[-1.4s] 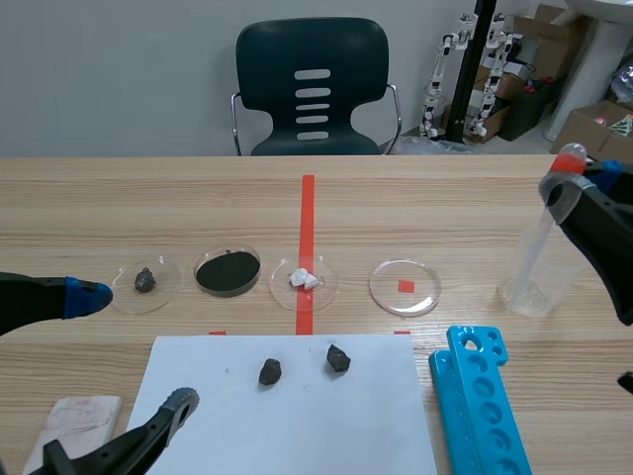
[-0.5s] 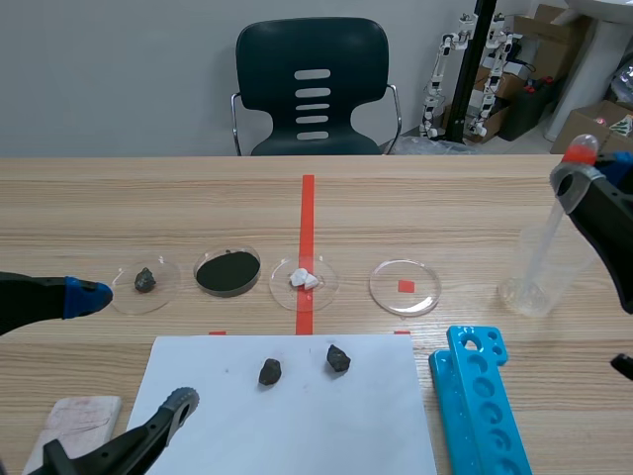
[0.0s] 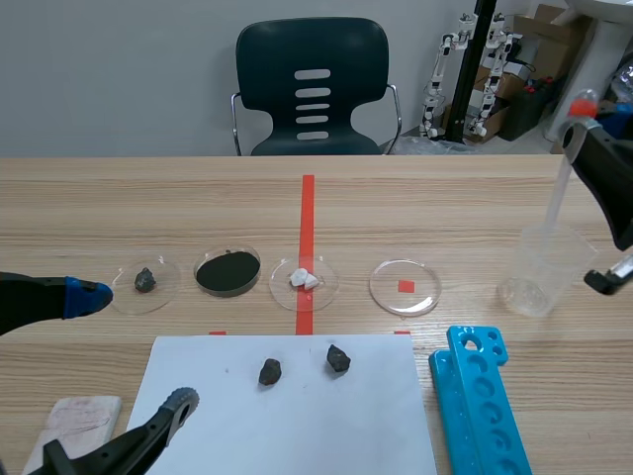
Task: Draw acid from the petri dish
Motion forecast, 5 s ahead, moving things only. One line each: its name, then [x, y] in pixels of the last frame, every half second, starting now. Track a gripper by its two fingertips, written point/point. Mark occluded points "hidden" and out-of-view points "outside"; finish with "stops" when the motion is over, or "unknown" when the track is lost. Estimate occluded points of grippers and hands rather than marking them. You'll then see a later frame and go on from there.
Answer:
clear plastic pipette with red band: [566, 168] [526, 172] [486, 176] [455, 189] [430, 206] [425, 214] [425, 219] [424, 218] [417, 221] [412, 237] [412, 240]
robot's right gripper: [572, 139]/[576, 136] [560, 125]/[565, 124] [484, 144]/[487, 143] [445, 176]/[448, 175] [422, 188]/[424, 187] [420, 197]/[423, 195] [423, 197]/[426, 196] [422, 196]/[424, 195] [414, 198]/[416, 197] [408, 213]/[410, 212] [408, 218]/[411, 217]

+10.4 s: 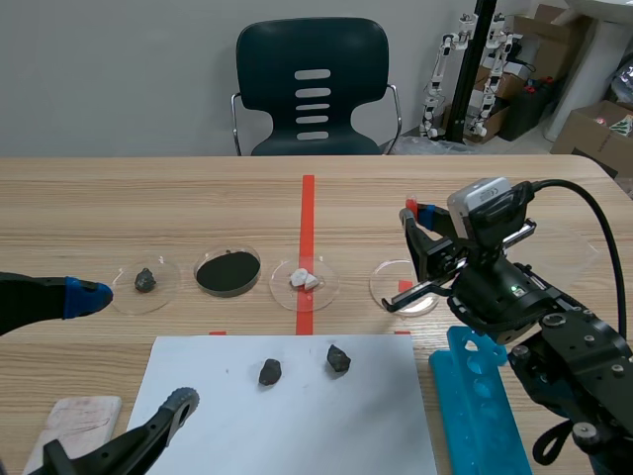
clear plastic pipette with red band: [412, 240] [412, 240] [412, 240] [411, 239] [415, 234] [411, 225] [418, 205] [421, 164] [421, 160] [421, 169] [421, 176]
robot's right gripper: [407, 219]/[412, 216] [406, 219]/[413, 216] [406, 219]/[413, 216] [405, 218]/[413, 215] [412, 210]/[419, 206] [408, 201]/[415, 197] [418, 181]/[426, 177] [418, 130]/[427, 125] [417, 114]/[428, 108] [415, 142]/[427, 136] [415, 142]/[427, 135]

